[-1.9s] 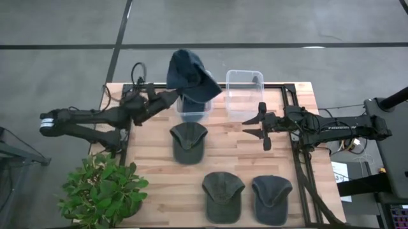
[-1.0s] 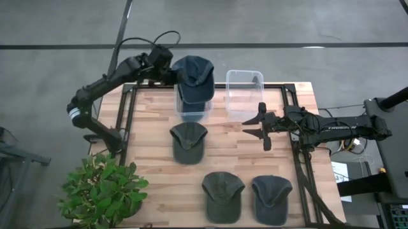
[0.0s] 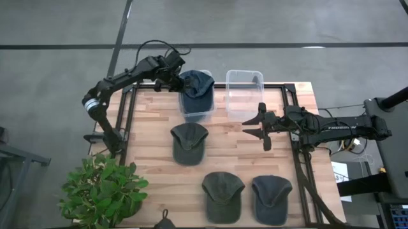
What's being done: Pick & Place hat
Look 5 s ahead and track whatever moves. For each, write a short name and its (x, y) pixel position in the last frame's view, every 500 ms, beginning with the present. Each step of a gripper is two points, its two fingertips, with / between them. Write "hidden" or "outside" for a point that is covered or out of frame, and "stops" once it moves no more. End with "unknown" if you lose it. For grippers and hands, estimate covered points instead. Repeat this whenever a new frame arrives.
robot's left gripper: (183, 91)/(184, 91) (183, 91)/(184, 91) (183, 91)/(184, 91) (183, 92)/(184, 91) (183, 95)/(184, 95) (183, 93)/(184, 93) (184, 93)/(185, 93) (184, 95)/(187, 94) (180, 92)/(186, 90) (195, 82)/(201, 81) (195, 91)/(200, 90)

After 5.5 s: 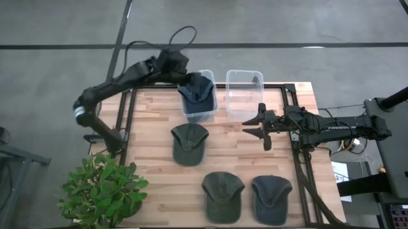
robot's left gripper: (198, 79)/(203, 80) (202, 133)/(207, 136) (199, 141)/(205, 146) (184, 135)/(188, 140) (173, 130)/(175, 134) (172, 129)/(174, 133) (173, 131)/(175, 136) stops
robot's right gripper: (242, 129)/(242, 125) (242, 130)/(242, 124) (247, 136)/(245, 131) (266, 153)/(263, 149) (280, 166)/(278, 162) (292, 188)/(292, 183) (290, 197)/(290, 193) (288, 202)/(290, 191) (288, 202)/(291, 188) (283, 198)/(296, 191) (282, 201)/(295, 195)

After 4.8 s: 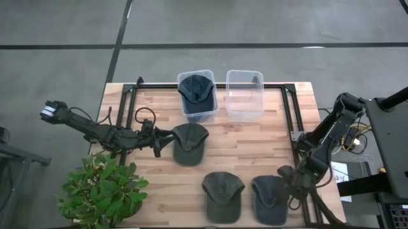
blue baseball cap: (272, 199) (272, 199) (272, 199) (272, 199) (271, 197) (265, 180) (271, 161) (302, 189) (292, 166) (268, 151) (250, 137)
robot's right gripper: (281, 201)/(294, 195) (280, 203)/(293, 197) (280, 201)/(292, 196) (281, 200)/(290, 196) (285, 197)/(286, 197) (274, 178)/(274, 178) (270, 154)/(270, 154) (295, 173)/(295, 173) (300, 172)/(299, 171) (273, 138)/(273, 138) (261, 141)/(262, 141)

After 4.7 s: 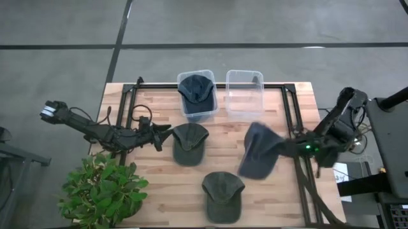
blue baseball cap: (261, 151) (244, 130) (216, 114) (200, 112) (197, 110) (195, 110) (193, 106) (191, 83) (194, 85) (198, 87) (200, 87)
robot's left gripper: (171, 126)/(174, 129) (175, 127)/(177, 131) (184, 123)/(188, 128) (183, 119)/(188, 124) (182, 116)/(187, 120) (185, 115)/(189, 119) (188, 117)/(188, 117) (187, 96)/(188, 96) (191, 89)/(191, 89) (192, 91)/(192, 91) (192, 92)/(193, 91)
robot's right gripper: (268, 150)/(269, 150) (253, 133)/(254, 133) (226, 116)/(226, 116) (214, 110)/(214, 110) (211, 109)/(212, 109) (209, 113)/(209, 113) (209, 117)/(210, 116) (226, 123)/(229, 118) (229, 121)/(230, 115) (243, 116)/(245, 110) (244, 116)/(246, 110)

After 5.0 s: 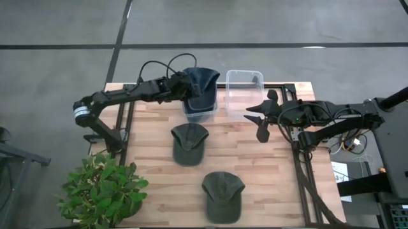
robot's left gripper: (192, 92)/(193, 91) (191, 90)/(192, 90) (190, 90)/(192, 89) (187, 90)/(193, 89) (187, 75)/(192, 74) (188, 80)/(194, 80) (189, 86)/(195, 87) (184, 82)/(190, 84) (182, 112)/(187, 116) (173, 128)/(179, 132) (171, 130)/(176, 134)
robot's right gripper: (244, 116)/(246, 110) (245, 116)/(246, 110) (245, 117)/(246, 111) (244, 117)/(246, 111) (244, 117)/(246, 111) (244, 117)/(246, 111) (244, 117)/(246, 111) (247, 119)/(248, 113) (249, 141)/(248, 136) (252, 160)/(252, 156) (248, 180)/(248, 177)

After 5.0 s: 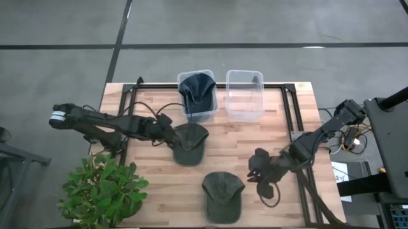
green baseball cap: (223, 197) (223, 197) (223, 197) (222, 197) (220, 197) (219, 197) (218, 197) (216, 194) (223, 182) (235, 172) (270, 196)
robot's left gripper: (171, 130)/(176, 134) (163, 127)/(168, 130) (162, 124)/(166, 128) (160, 123)/(163, 128) (160, 124)/(163, 128) stops
robot's right gripper: (248, 180)/(248, 177) (249, 192)/(250, 189) (245, 200)/(247, 197) (238, 208)/(242, 201) (235, 203)/(240, 197) (233, 201)/(239, 195) (229, 202)/(232, 198) (230, 197)/(230, 197) (236, 174)/(236, 174) (245, 163)/(245, 163) (269, 179)/(269, 179)

